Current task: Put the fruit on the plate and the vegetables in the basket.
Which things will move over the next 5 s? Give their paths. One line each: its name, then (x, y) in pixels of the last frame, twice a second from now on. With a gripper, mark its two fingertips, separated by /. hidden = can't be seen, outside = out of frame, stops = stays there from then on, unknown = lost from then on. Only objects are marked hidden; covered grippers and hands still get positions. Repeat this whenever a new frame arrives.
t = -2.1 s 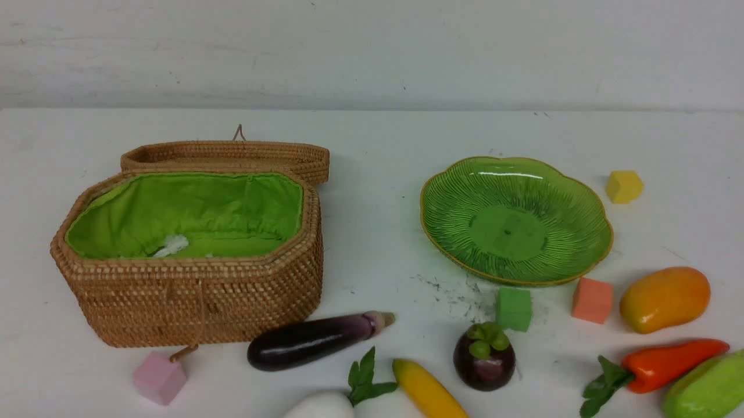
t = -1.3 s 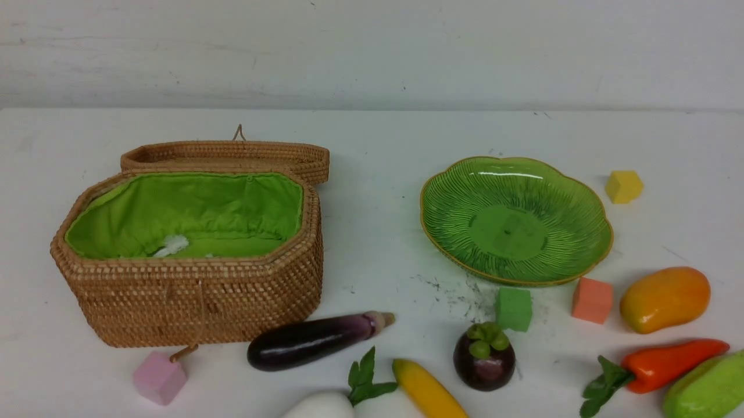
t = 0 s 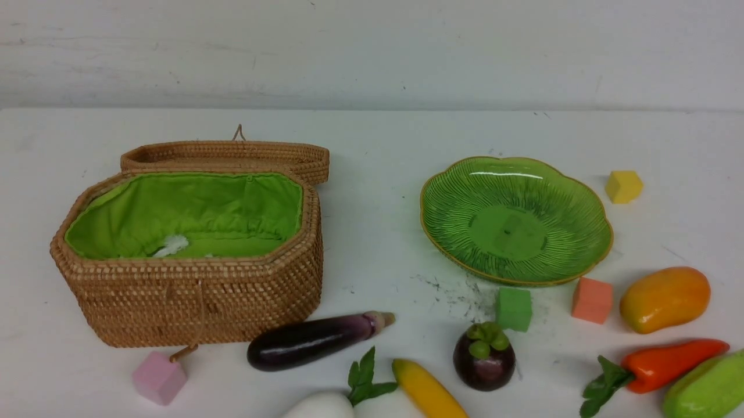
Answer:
white radish: (309, 416) (309, 416) (309, 416) (309, 416) (307, 415) (296, 415) (281, 351) (184, 183) (209, 215) (227, 250) (227, 250)
robot's left gripper: outside outside outside outside (175, 385)/(214, 400) outside (271, 345)/(310, 386) (167, 139)/(205, 169) (190, 193)/(222, 227) (276, 164)/(304, 215) (349, 295)/(365, 335)

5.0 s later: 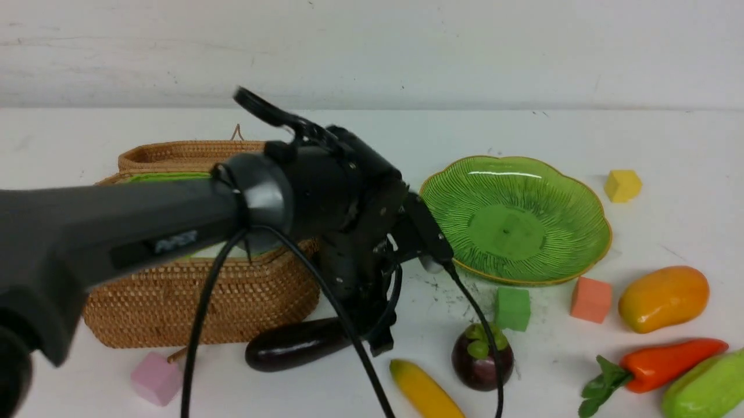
purple eggplant: (314, 340) (313, 339) (312, 332) (277, 258) (201, 174) (179, 220) (203, 239) stops
robot's left gripper: (349, 295)/(365, 335) (354, 312)/(369, 351) (358, 328)/(365, 351) (378, 271)/(387, 298) (198, 116)/(210, 143) (212, 193)/(229, 238) (170, 87)/(207, 132) (169, 149)/(169, 149) (62, 385)/(62, 385) (53, 342)/(53, 342) (40, 260)/(41, 260)

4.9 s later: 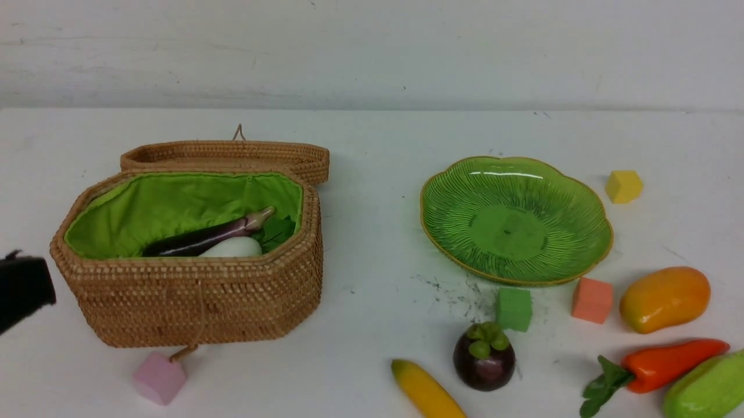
robot's left gripper: (46, 276)/(46, 276) (59, 329)/(59, 329) outside outside stops
robot's right gripper: outside outside outside outside outside outside outside outside (628, 364)/(648, 358) outside outside

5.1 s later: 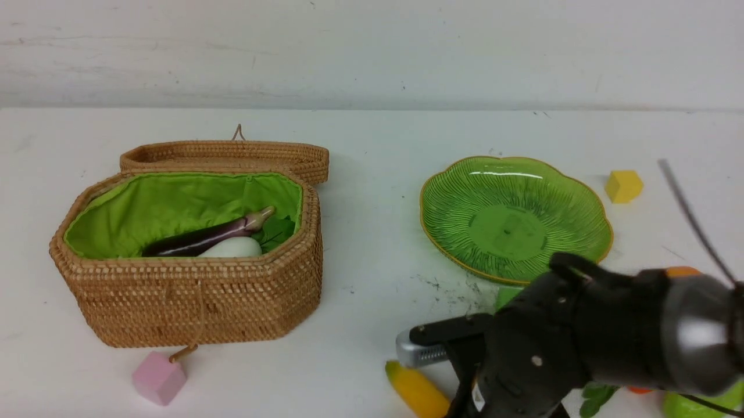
yellow banana: (439, 415) (475, 330) (536, 197) (547, 203) (542, 226) stops
light green gourd: (714, 389) (714, 389) (714, 389) (714, 389) (714, 389) (714, 389) (714, 389) (722, 395) (738, 393) (743, 380) (743, 369)
robot's right gripper: outside (437, 414)/(471, 401) (548, 187)/(577, 187) (534, 213)/(563, 219) (596, 151)/(651, 166) (729, 237)/outside (711, 324)/outside (711, 375)/outside (727, 375)/outside outside outside

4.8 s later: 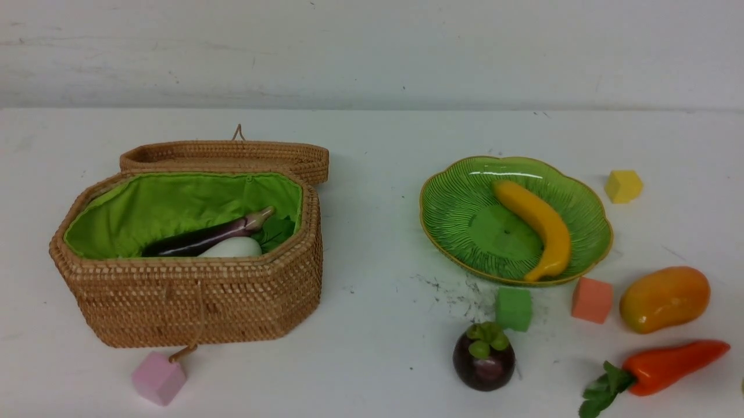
light green gourd: (743, 383) (691, 323) (435, 168) (264, 180) (223, 230) (222, 251) (223, 262) stops
dark purple mangosteen: (484, 358) (484, 358) (484, 358) (484, 358) (484, 358) (484, 358) (484, 358) (484, 358) (482, 346) (476, 288) (470, 230)
robot's right gripper: outside (707, 279)/outside (415, 139)/(441, 142) (220, 172)/(249, 162) (207, 196)/(252, 178) (392, 187)/(435, 159) (563, 290)/(625, 284) (509, 340)/(565, 332) (457, 365)/(512, 357) (440, 289)/(491, 281) (457, 179)/(500, 180)

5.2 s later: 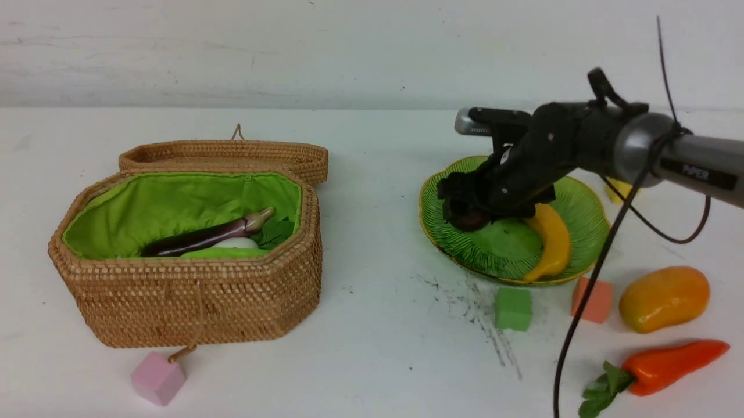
yellow banana: (542, 226) (542, 226) (542, 226) (542, 226) (542, 226) (538, 227) (535, 228) (520, 231) stops
orange-yellow mango: (665, 298) (665, 298) (665, 298) (654, 288) (663, 290) (627, 259) (591, 227) (566, 215) stops
orange carrot with leaves: (657, 372) (657, 372) (657, 372) (657, 372) (657, 372) (657, 372) (657, 372) (657, 372) (662, 376) (642, 357) (448, 182)
robot's right gripper: (448, 212)/(488, 213) (461, 189)/(512, 190) (651, 214)/(711, 244) (635, 259)/(677, 299) (632, 294)/(675, 325) (612, 174)/(657, 186) (551, 208)/(586, 208) (576, 205)/(628, 211) (667, 351)/(720, 389) (666, 380)/(703, 404) (518, 186)/(543, 192)

